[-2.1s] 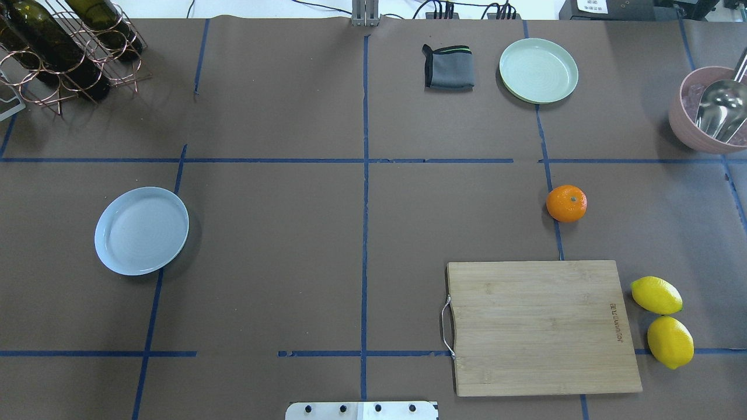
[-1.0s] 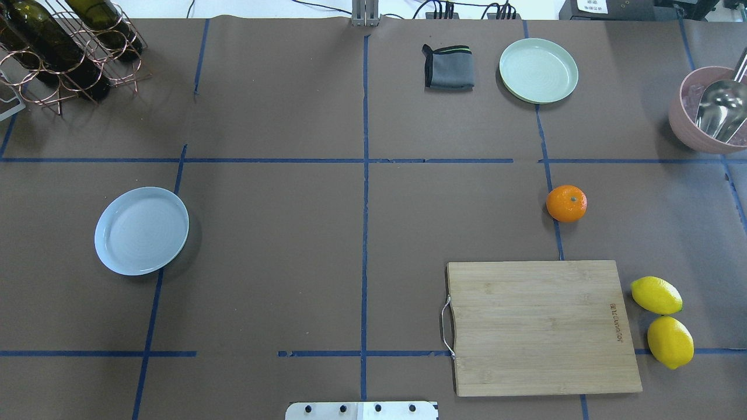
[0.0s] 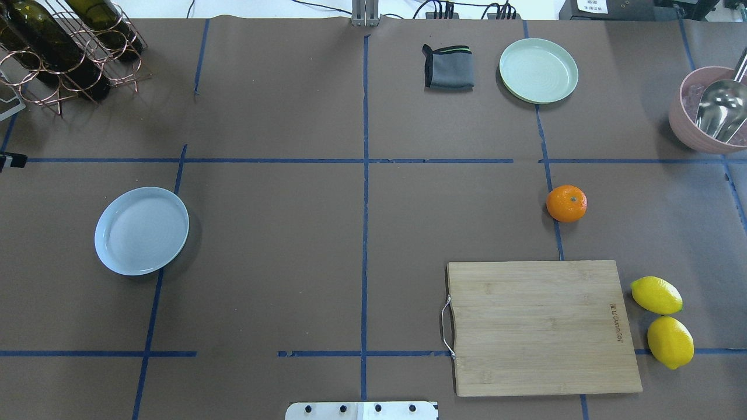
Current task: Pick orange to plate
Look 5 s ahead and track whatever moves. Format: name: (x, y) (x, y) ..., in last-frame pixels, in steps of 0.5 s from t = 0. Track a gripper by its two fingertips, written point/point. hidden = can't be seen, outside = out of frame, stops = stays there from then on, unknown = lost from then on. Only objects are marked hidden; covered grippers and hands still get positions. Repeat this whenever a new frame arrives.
light blue plate: (141, 231) (141, 231) (141, 231) (142, 231) (147, 233) (177, 230) (260, 214) (339, 197) (352, 201) (365, 205) (366, 205)
robot's left gripper: outside/(18, 159) (42, 181)/(75, 189) (84, 213)/(107, 214) (90, 222)/(112, 223) (107, 227)/(113, 227) (134, 222)/(135, 223) (219, 193)/(219, 193) (310, 191)/(311, 191) (326, 196)/(327, 196) (303, 189)/(333, 191) (177, 141)/(219, 157)

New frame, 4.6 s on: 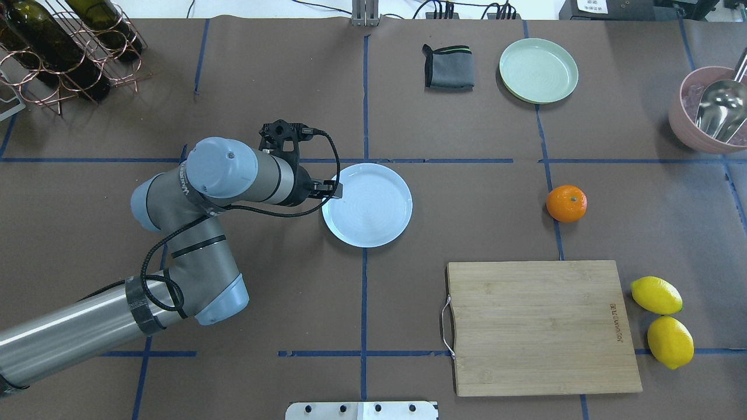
orange: (566, 203) (566, 203) (566, 203) (566, 203) (566, 203) (566, 203) (566, 203) (563, 201) (553, 196) (529, 189) (433, 182)
robot's left gripper: (295, 185)/(329, 189) (152, 132)/(194, 151) outside outside outside outside stops
robot's right gripper: outside outside outside outside (662, 168)/(704, 155) (576, 188)/(619, 178) (548, 197)/(589, 187) (547, 204)/(588, 194) (549, 208)/(588, 197) (512, 193)/(545, 185) (404, 179)/(440, 177)

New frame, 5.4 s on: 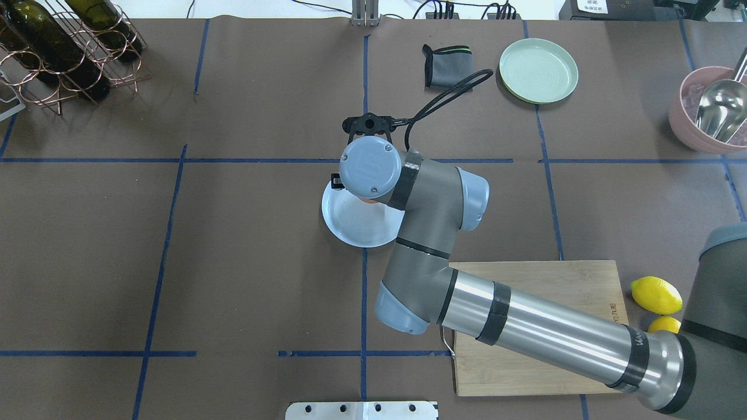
robot's right gripper: (356, 185)/(391, 183) (356, 200)/(390, 197) (343, 195)/(384, 192) (383, 148)/(427, 140) (540, 91)/(582, 72) (690, 132)/(732, 114) outside outside outside outside outside

